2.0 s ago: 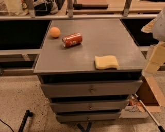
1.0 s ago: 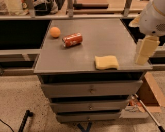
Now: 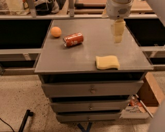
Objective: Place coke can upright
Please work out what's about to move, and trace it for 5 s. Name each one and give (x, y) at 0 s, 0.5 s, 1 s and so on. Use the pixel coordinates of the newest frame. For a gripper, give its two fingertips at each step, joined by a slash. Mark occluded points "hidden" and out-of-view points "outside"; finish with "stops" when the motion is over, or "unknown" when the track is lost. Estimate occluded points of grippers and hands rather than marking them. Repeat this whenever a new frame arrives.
robot gripper: (117, 45)/(102, 17) (105, 41)/(90, 15) (95, 41)/(81, 16) (87, 43)/(73, 19) (78, 45)/(64, 22) (75, 48)/(63, 26) (74, 49)/(63, 27) (75, 50)/(64, 29) (76, 51)/(65, 31) (74, 50)/(67, 35) (73, 50)/(68, 38)

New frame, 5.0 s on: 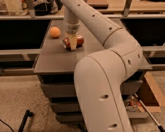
red coke can: (73, 42) (72, 39) (71, 36) (72, 34) (74, 33) (75, 33) (76, 33) (76, 35) (74, 36) (72, 38) (71, 40)
robot gripper: (73, 50)/(68, 38) (71, 48)/(67, 36) (69, 45)/(65, 33) (69, 43)/(65, 31) (70, 40)/(67, 28) (71, 40)/(68, 28) (71, 39)/(69, 27) (71, 39)/(71, 27) (69, 40)/(70, 28) (68, 41)/(69, 29) (66, 43)/(68, 32)

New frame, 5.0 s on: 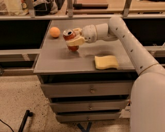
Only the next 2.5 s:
red coke can: (71, 40) (70, 43) stops
robot gripper: (66, 43)/(68, 32) (66, 45)/(67, 34) (66, 46)/(68, 35) (68, 50)/(70, 33) (72, 51)/(73, 31) (76, 51)/(75, 30)

